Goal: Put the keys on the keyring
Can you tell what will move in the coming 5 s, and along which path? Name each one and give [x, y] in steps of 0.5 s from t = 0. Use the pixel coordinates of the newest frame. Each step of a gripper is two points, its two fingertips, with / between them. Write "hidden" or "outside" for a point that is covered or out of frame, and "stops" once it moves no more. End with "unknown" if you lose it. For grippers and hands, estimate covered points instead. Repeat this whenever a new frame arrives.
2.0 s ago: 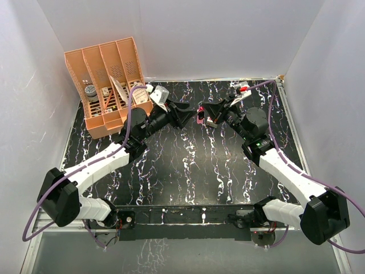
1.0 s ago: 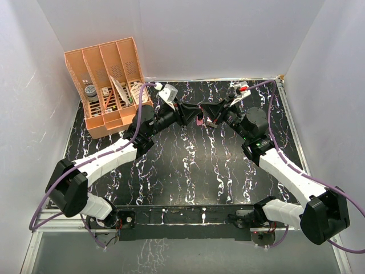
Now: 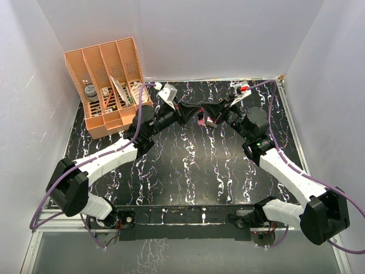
keyring with pink strap: [201, 116] [201, 117] [200, 115] [197, 111] [197, 112] [198, 112] [199, 113] [200, 113] [204, 110] [208, 107] [210, 113]
black-headed key: [200, 116] [200, 116] [198, 113] [197, 109] [197, 110] [198, 110] [200, 111] [201, 111] [206, 110] [210, 109] [211, 113]
robot's left gripper: [200, 106]/[201, 107] [200, 107]/[201, 108] [199, 102]/[199, 102] [197, 99]/[198, 100] [197, 101]/[198, 101] [198, 101]/[199, 101] [199, 102]/[200, 102] [199, 103]/[200, 103] [202, 102]/[203, 102] [207, 103]/[208, 103] [208, 108]/[209, 108]
robot's right gripper: [201, 104]/[202, 104] [205, 102]/[209, 100] [207, 102]/[211, 100] [202, 106]/[205, 104] [200, 106]/[202, 105] [199, 106]/[201, 105] [200, 106]/[200, 105] [203, 105]/[203, 105] [207, 103]/[207, 103] [210, 105]/[210, 104] [212, 108]/[212, 108]

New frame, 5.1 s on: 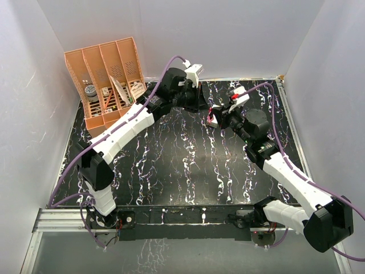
keyring with pink strap: [210, 115] [211, 115] [212, 115] [213, 116] [213, 116] [214, 115] [215, 114] [214, 116] [210, 124] [207, 127] [205, 127]
black-headed key: [212, 115] [212, 115] [213, 115] [215, 116] [215, 116] [215, 116] [216, 116] [216, 118] [214, 123] [211, 124] [209, 124]
robot's left gripper: [209, 108]/[209, 108] [209, 109]/[209, 109] [210, 109]/[210, 109] [211, 111]/[212, 111] [212, 111]/[212, 111] [211, 114]/[212, 114] [212, 115]/[213, 115] [212, 115]/[212, 115] [208, 118]/[209, 118] [206, 121]/[206, 121] [204, 120]/[204, 120]
robot's right gripper: [212, 108]/[212, 108] [212, 108]/[213, 108] [214, 109]/[214, 109] [215, 110]/[215, 109] [216, 109]/[216, 109] [216, 110]/[216, 110] [216, 111]/[216, 111] [216, 110]/[218, 109] [218, 109]/[223, 106] [209, 111]/[213, 108] [206, 116]/[210, 113]

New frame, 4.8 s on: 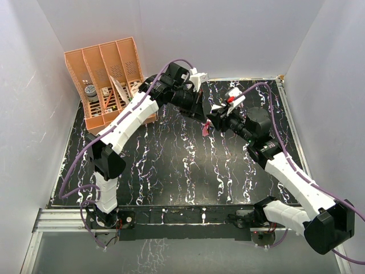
keyring with pink strap: [206, 128] [204, 126] [205, 126] [207, 126] [211, 123] [215, 119] [213, 116] [208, 117] stops
black-headed key: [210, 124] [208, 124] [208, 124] [207, 125] [208, 123] [210, 118] [209, 114] [203, 114] stops
robot's left gripper: [205, 121]/[205, 121] [203, 119]/[203, 119] [204, 119]/[204, 119] [204, 121]/[204, 121] [200, 120]/[206, 122] [188, 98]/[196, 102] [187, 104]/[194, 107] [187, 102]/[192, 106] [194, 106]/[197, 109] [196, 106]/[199, 109] [199, 106]/[200, 107]
robot's right gripper: [206, 114]/[210, 112] [206, 117]/[209, 115] [206, 117]/[208, 115] [205, 116]/[207, 115] [206, 113]/[206, 113] [210, 108]/[211, 108] [209, 104]/[209, 104] [203, 106]/[203, 106] stops

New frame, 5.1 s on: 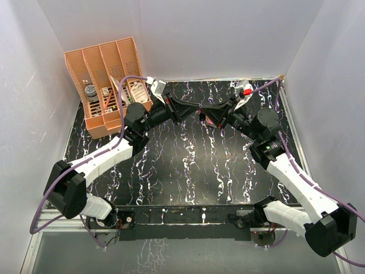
keyring with pink strap: [206, 117] [202, 117] [196, 112] [197, 112] [203, 109] [207, 105] [202, 103] [195, 108] [194, 112] [192, 116] [180, 121]
black-headed key: [202, 116] [200, 116] [199, 112] [199, 113] [202, 110] [205, 109] [206, 108] [203, 110] [197, 114] [188, 119] [177, 122]
robot's left gripper: [199, 106]/[200, 106] [200, 104]/[200, 105] [197, 101]/[197, 101] [198, 103]/[198, 103] [200, 103]/[201, 103] [200, 104]/[201, 104] [200, 106]/[201, 106] [200, 107]/[201, 107] [192, 99]/[193, 99] [185, 122]/[186, 123] [178, 116]/[179, 117]
robot's right gripper: [200, 107]/[201, 107] [201, 106]/[205, 104] [203, 106]/[210, 102] [197, 111]/[204, 105] [196, 109]/[204, 104] [202, 106]/[212, 102] [206, 104]/[216, 100] [207, 103]/[217, 99] [215, 100]/[228, 97] [216, 100]/[229, 98] [219, 99]/[232, 97]

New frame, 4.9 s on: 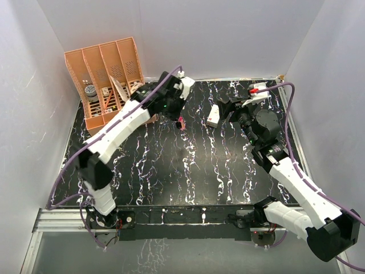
keyring with pink strap: [182, 123] [169, 107] [178, 116] [186, 125] [208, 144] [206, 144] [203, 143] [197, 141] stops
black-headed key: [179, 124] [168, 111] [175, 118] [181, 124] [206, 143] [203, 144] [199, 144] [192, 142] [189, 142] stops
robot's left gripper: [178, 117]/[178, 117] [168, 103]/[169, 103] [180, 109]/[181, 109] [180, 115]/[180, 115] [205, 134]/[205, 135] [208, 141]/[208, 142] [197, 136]/[198, 136] [187, 133]/[189, 133] [169, 112]/[184, 116] [149, 89]/[172, 90] [140, 92]/[163, 92]
robot's right gripper: [218, 100]/[231, 97] [222, 98]/[236, 96] [223, 98]/[237, 96] [224, 98]/[237, 96] [232, 95]/[247, 94] [236, 95]/[251, 94] [235, 95]/[251, 94] [234, 95]/[250, 94] [232, 96]/[247, 94] [230, 95]/[252, 97] [246, 94]/[266, 104]

